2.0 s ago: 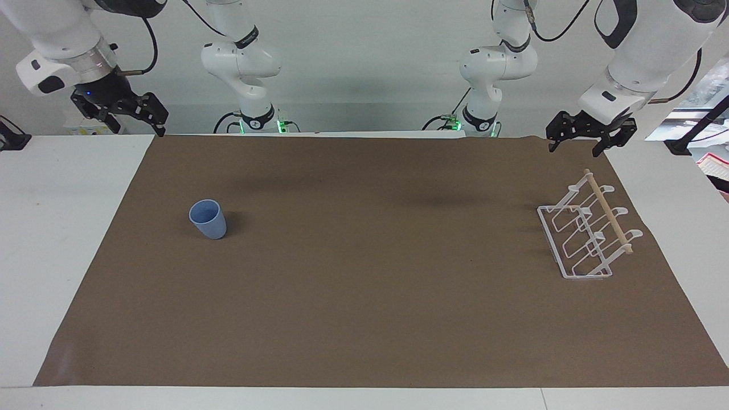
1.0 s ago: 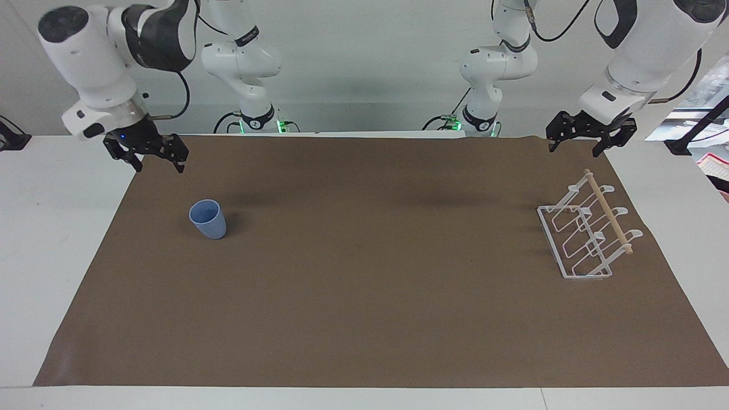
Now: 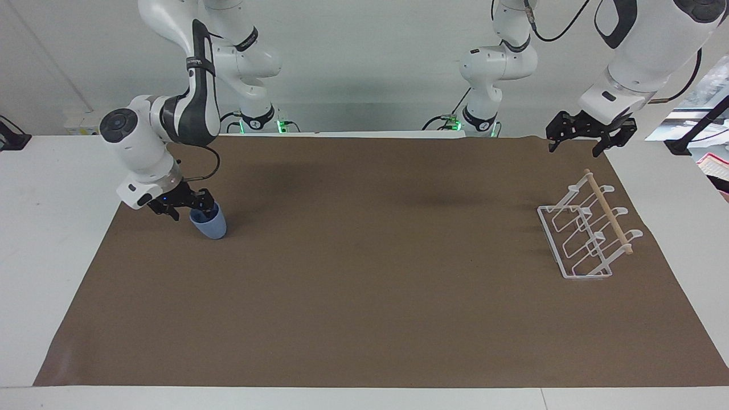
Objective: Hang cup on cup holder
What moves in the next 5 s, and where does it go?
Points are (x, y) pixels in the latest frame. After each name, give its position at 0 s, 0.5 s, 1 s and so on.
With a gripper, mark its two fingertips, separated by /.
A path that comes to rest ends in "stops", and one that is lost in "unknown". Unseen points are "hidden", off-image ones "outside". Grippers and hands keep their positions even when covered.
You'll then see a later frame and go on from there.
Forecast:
blue cup: (208, 219) (209, 218) (233, 206) (287, 182) (384, 151) (432, 138) (435, 135) (436, 134) (435, 134) (434, 134) (445, 140)
robot's left gripper: (553, 148)/(594, 152) (553, 148)/(593, 152) (561, 143)/(601, 145) (541, 145)/(576, 139) (504, 145)/(527, 128) (472, 132)/(480, 106) (461, 132)/(457, 103) (441, 148)/(438, 120) (435, 153)/(433, 130) (433, 152)/(432, 130) (439, 157)/(439, 135)
robot's right gripper: (178, 217)/(208, 214) (189, 220)/(204, 217) (199, 215)/(201, 214) (282, 186)/(283, 185) (370, 156)/(371, 156) (417, 142)/(418, 141) (420, 139)/(422, 138) (421, 139)/(422, 138) (420, 139)/(421, 138) (419, 140)/(422, 138) (307, 150)/(326, 137)

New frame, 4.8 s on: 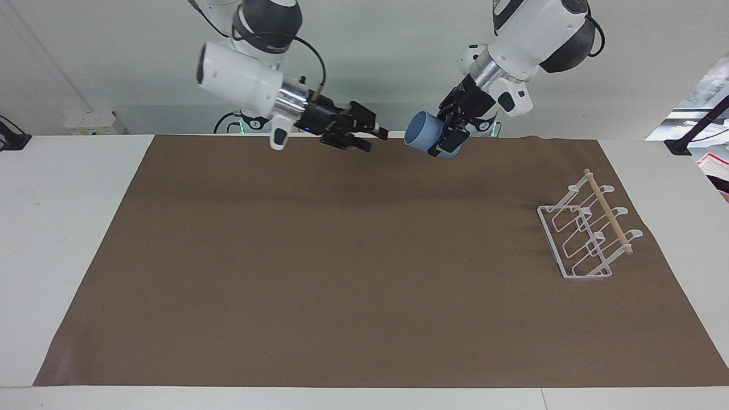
blue cup: (432, 134) (472, 151) (519, 172) (557, 199) (584, 211) (600, 218) (606, 223) (607, 227) (589, 239) (589, 244) (588, 246)
robot's left gripper: (432, 153)/(432, 131) (468, 166)/(470, 145) (519, 187)/(525, 162) (565, 216)/(565, 187) (596, 229)/(590, 200) (608, 234)/(601, 206) (613, 239)/(605, 211) (616, 244)/(609, 216) (609, 251)/(601, 218) (607, 248)/(596, 214) (595, 215)/(596, 179)
robot's right gripper: (372, 147)/(387, 136) (218, 156)/(248, 151) (154, 139)/(195, 144) (133, 135)/(176, 141) (130, 138)/(172, 144) (135, 138)/(178, 143) stops

